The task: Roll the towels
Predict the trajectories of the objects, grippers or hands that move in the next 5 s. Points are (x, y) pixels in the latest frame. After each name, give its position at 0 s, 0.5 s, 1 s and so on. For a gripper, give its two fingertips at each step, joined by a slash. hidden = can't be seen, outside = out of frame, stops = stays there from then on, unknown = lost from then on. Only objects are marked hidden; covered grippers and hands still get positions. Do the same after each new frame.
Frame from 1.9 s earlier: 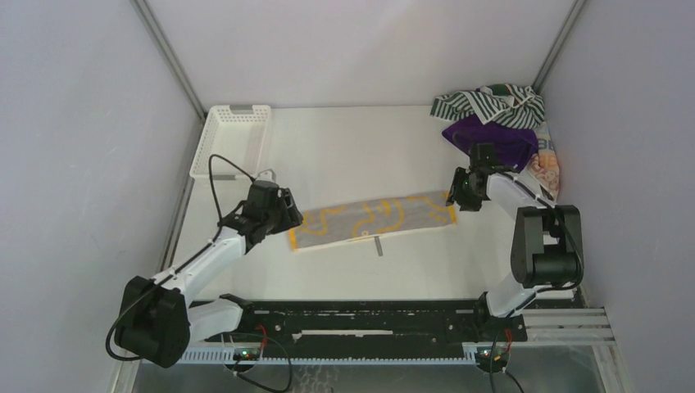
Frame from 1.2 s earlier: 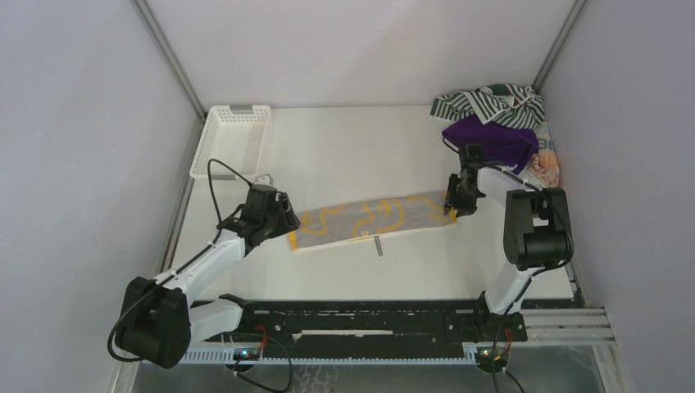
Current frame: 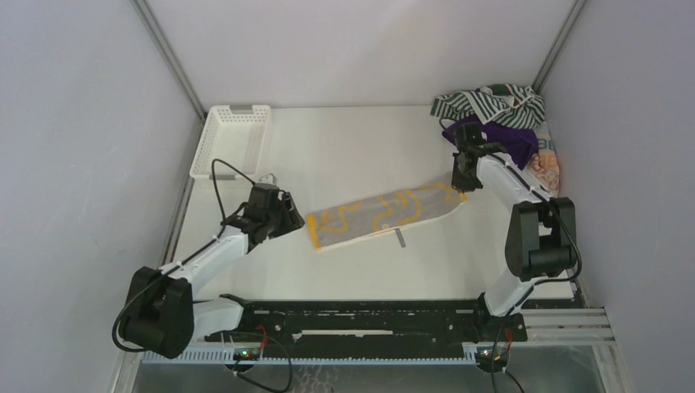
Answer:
grey and yellow towel: (387, 213) (372, 216) (362, 220) (357, 222) (352, 224) (352, 224) stops
robot's left gripper: (287, 227)/(302, 221) (292, 223)/(307, 216) (286, 227)/(301, 217) (279, 229)/(298, 216) (278, 230)/(298, 215) (288, 226)/(301, 216) (302, 226)/(306, 223) stops
robot's right gripper: (461, 191)/(462, 191) (419, 194)/(420, 194) (380, 203)/(380, 203) (351, 212)/(351, 212) (339, 217)/(339, 217) (338, 219)/(338, 219) (338, 220)/(338, 220) (336, 221)/(337, 221) (337, 219)/(337, 219) (332, 218)/(332, 218) (325, 225)/(325, 225)

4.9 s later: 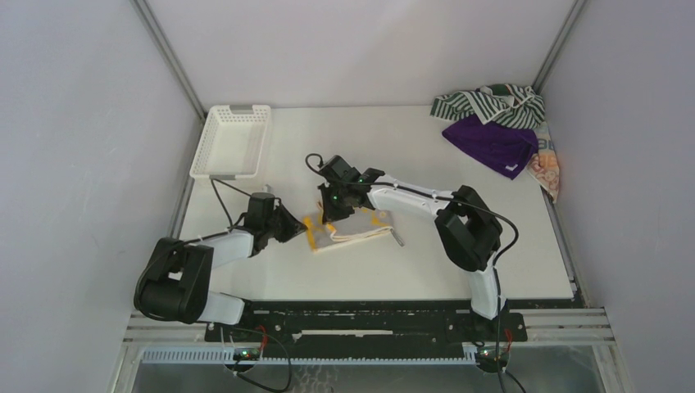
robot's left gripper: (305, 227)/(305, 227) (305, 228)/(306, 227) (305, 228)/(305, 228) (299, 229)/(301, 227) (291, 222)/(301, 216) (301, 211)/(312, 205) (309, 212)/(313, 209) (310, 205)/(310, 205) (305, 210)/(305, 210) (301, 217)/(301, 217) (301, 216)/(301, 216)
robot's right gripper: (325, 223)/(325, 222) (325, 230)/(325, 229) (318, 231)/(321, 231) (309, 234)/(315, 233) (358, 211)/(365, 211) (356, 215)/(364, 214) (355, 213)/(366, 212) (355, 212)/(366, 211) (356, 212)/(366, 211) (361, 216)/(372, 215) (366, 195)/(375, 196)

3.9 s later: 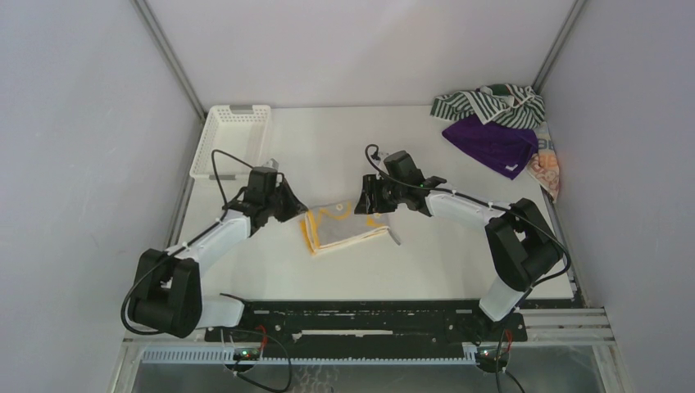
robot's left gripper: (306, 208)/(306, 208) (301, 217)/(301, 217) (301, 216)/(301, 216) (300, 215)/(300, 215) (296, 234)/(296, 234) (296, 232)/(296, 232) (295, 234)/(295, 234) (292, 255)/(295, 252) (297, 243)/(306, 238) (317, 253)/(321, 250) (311, 211)/(315, 210)
robot's right gripper: (356, 212)/(366, 211) (360, 216)/(371, 215) (367, 198)/(376, 199) (360, 203)/(367, 206) (357, 204)/(364, 207) (353, 202)/(362, 202) (354, 207)/(364, 206) (355, 207)/(365, 206) (343, 206)/(352, 204) (352, 209)/(361, 210) (380, 214)/(389, 218)

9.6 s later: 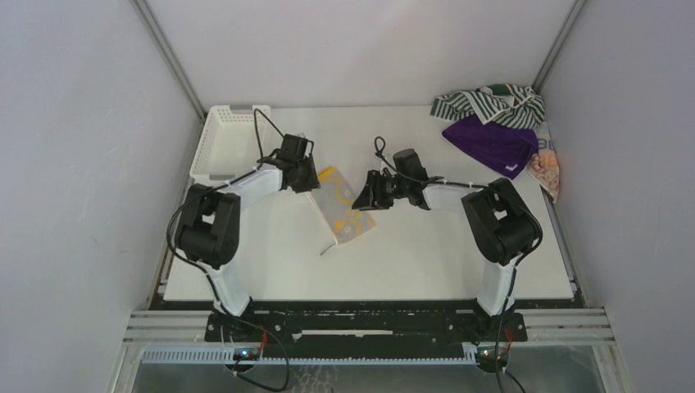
grey and yellow towel: (342, 205) (345, 206) (349, 206) (349, 208) (347, 211) (346, 213) (344, 215) (343, 218) (342, 220) stops
robot's left gripper: (311, 188)/(318, 186) (325, 185)/(331, 183) (317, 183)/(329, 182) (321, 229)/(334, 226) (329, 238)/(337, 237) (317, 236)/(324, 236) (313, 234)/(323, 232) (319, 238)/(326, 237) (310, 236)/(318, 233) (296, 240)/(307, 232) (297, 252)/(307, 240)
robot's right gripper: (353, 207)/(359, 208) (360, 226)/(365, 228) (356, 218)/(364, 217) (367, 235)/(375, 225) (366, 234)/(372, 225) (354, 245)/(358, 233) (351, 249)/(354, 236) (350, 247)/(352, 238) (349, 249)/(349, 246) (337, 260)/(337, 259) (333, 264)/(333, 264)

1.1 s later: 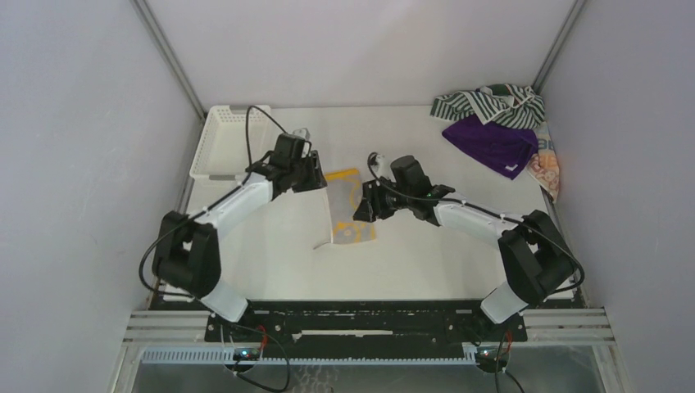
grey and yellow towel: (350, 206) (348, 209) (347, 211) (345, 213) (344, 216) (343, 218) (341, 221) (340, 223) stops
robot's left gripper: (314, 186)/(326, 184) (324, 233)/(336, 230) (328, 238)/(334, 237) (316, 237)/(323, 236) (315, 234)/(324, 233) (319, 238)/(326, 237) (307, 235)/(316, 233) (297, 242)/(308, 233) (298, 254)/(307, 243) (298, 253)/(304, 246) (302, 249)/(303, 247)
robot's right gripper: (354, 218)/(363, 214) (368, 233)/(375, 224) (364, 236)/(370, 226) (352, 245)/(356, 233) (352, 249)/(354, 237) (350, 246)/(351, 239) (347, 251)/(348, 250) (336, 261)/(336, 260) (333, 264)/(333, 264) stops

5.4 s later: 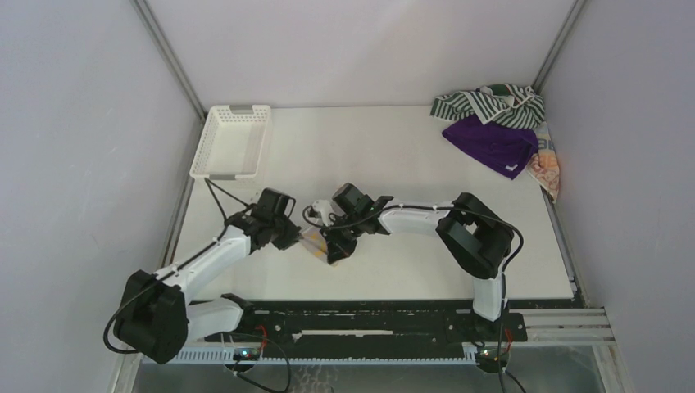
robot's left gripper: (298, 237)/(299, 237) (301, 239)/(302, 238) (303, 238)/(305, 236) (298, 228)/(310, 219) (307, 241)/(313, 236) (317, 245)/(318, 244) (321, 238)/(323, 237) (311, 246)/(315, 243) (310, 251)/(313, 248) (310, 243)/(314, 238) (312, 236)/(317, 231)

